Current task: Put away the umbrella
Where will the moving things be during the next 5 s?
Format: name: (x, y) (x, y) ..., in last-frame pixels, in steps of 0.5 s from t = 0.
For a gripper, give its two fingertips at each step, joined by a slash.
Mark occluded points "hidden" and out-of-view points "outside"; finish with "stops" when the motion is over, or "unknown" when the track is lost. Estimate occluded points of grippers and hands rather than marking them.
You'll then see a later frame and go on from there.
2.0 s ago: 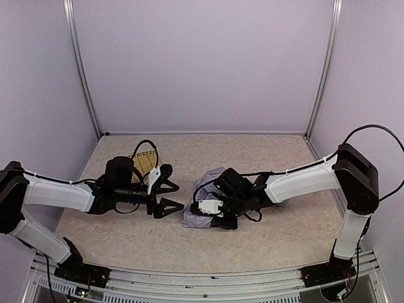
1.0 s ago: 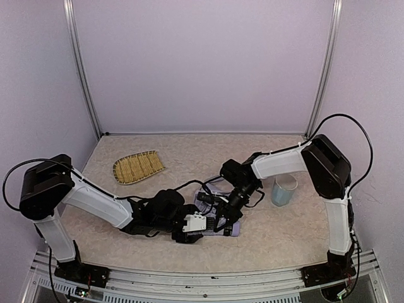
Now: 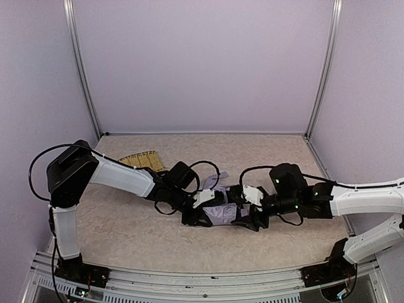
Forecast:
lavender folding umbrella: (221, 210) (219, 210) (216, 210) (215, 211) (216, 216) (218, 220) (223, 217) (228, 213) (229, 212) (224, 215) (217, 218)
robot's left gripper: (209, 220)/(210, 226) (210, 221)/(210, 226) (209, 222)/(209, 227) (197, 214)/(198, 224) (190, 208)/(192, 225) (203, 214)/(203, 232) (215, 217)/(215, 229) (219, 213)/(219, 222) (219, 213)/(219, 219) (217, 216)/(217, 221) (196, 211)/(197, 226)
robot's right gripper: (232, 222)/(235, 202) (223, 228)/(224, 207) (222, 222)/(223, 211) (221, 225)/(221, 217) (219, 232)/(219, 225) (216, 235)/(216, 231) (225, 229)/(226, 222) (235, 212)/(238, 199) (231, 227)/(233, 204) (232, 221)/(232, 209) (225, 228)/(225, 220)

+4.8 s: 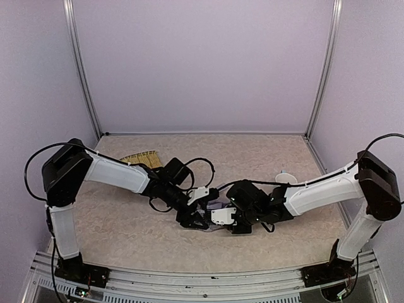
lavender folding umbrella: (218, 217) (216, 220) (216, 227) (224, 223) (229, 220) (229, 218) (224, 218) (224, 217) (226, 191) (220, 155) (217, 155)
robot's left gripper: (207, 215)/(207, 228) (191, 205)/(193, 223) (204, 217)/(203, 237) (213, 217)/(212, 230) (217, 215)/(217, 226) (217, 216)/(216, 226) (214, 217)/(213, 226) (197, 208)/(198, 227) (189, 166)/(194, 188) (192, 176)/(196, 199) (206, 188)/(206, 212)
robot's right gripper: (226, 224)/(226, 216) (221, 231)/(222, 225) (221, 237)/(221, 234) (228, 236)/(229, 224) (238, 215)/(243, 194) (234, 231)/(237, 206) (228, 228)/(229, 214) (226, 226)/(227, 216) (230, 197)/(232, 186) (226, 161)/(227, 148) (228, 158)/(226, 144)

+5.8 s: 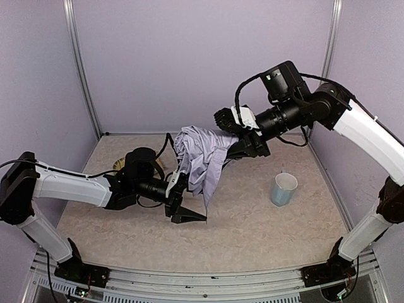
lavender folding umbrella: (211, 154) (210, 152) (209, 134) (208, 112) (204, 111) (202, 116) (204, 126) (202, 165) (201, 208) (201, 235) (203, 240)
robot's left gripper: (213, 194)/(206, 219) (211, 209)/(210, 211) (206, 169)/(199, 199) (153, 91)/(157, 136) (191, 152)/(183, 184) (208, 182)/(200, 197) (204, 190)/(204, 190) (199, 168)/(199, 168) (206, 183)/(206, 183) (201, 188)/(203, 195) (172, 149)/(182, 162)
robot's right gripper: (220, 156)/(216, 142) (219, 154)/(215, 139) (222, 142)/(217, 126) (223, 112)/(219, 93) (216, 114)/(212, 95) (214, 118)/(211, 100) (217, 125)/(213, 107) (210, 187)/(206, 173) (203, 220)/(204, 210) (205, 243)/(205, 237) (208, 247)/(209, 243)

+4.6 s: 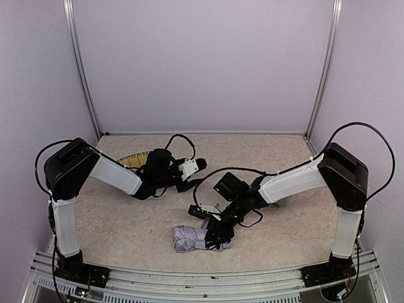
lavender folding umbrella: (201, 239) (203, 240) (205, 240) (208, 239) (211, 238) (213, 237) (213, 237) (214, 237) (215, 234) (216, 230) (218, 229)
robot's left gripper: (197, 167)/(203, 180) (177, 156)/(187, 173) (189, 221)/(191, 249) (195, 231)/(195, 245) (196, 231)/(196, 244) (200, 231)/(199, 244) (200, 232)/(199, 244) (200, 232)/(200, 243) (200, 230)/(201, 242) (203, 224)/(203, 234) (206, 225)/(206, 234)
robot's right gripper: (205, 247)/(206, 241) (208, 247)/(209, 243) (210, 245)/(211, 242) (210, 242)/(211, 239) (220, 227)/(225, 216) (208, 193)/(219, 186) (210, 214)/(219, 206) (213, 219)/(213, 219) (212, 201)/(212, 201) (219, 213)/(219, 213) (218, 225)/(218, 225)

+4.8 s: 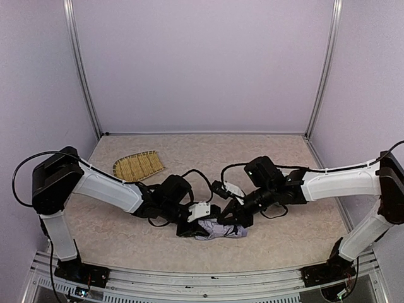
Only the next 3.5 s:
lavender folding umbrella: (218, 229) (217, 230) (216, 225) (214, 216) (207, 205) (208, 212) stops
robot's left gripper: (207, 224)/(207, 233) (207, 227)/(206, 235) (205, 224)/(205, 231) (202, 215)/(203, 222) (194, 201)/(197, 210) (194, 202)/(197, 223) (190, 186)/(194, 218) (114, 131)/(138, 134)
robot's right gripper: (218, 222)/(218, 222) (217, 236)/(217, 235) (225, 250)/(225, 244) (227, 246)/(227, 238) (235, 182)/(241, 173) (235, 179)/(243, 168) (257, 144)/(277, 136) (310, 146)/(329, 152)

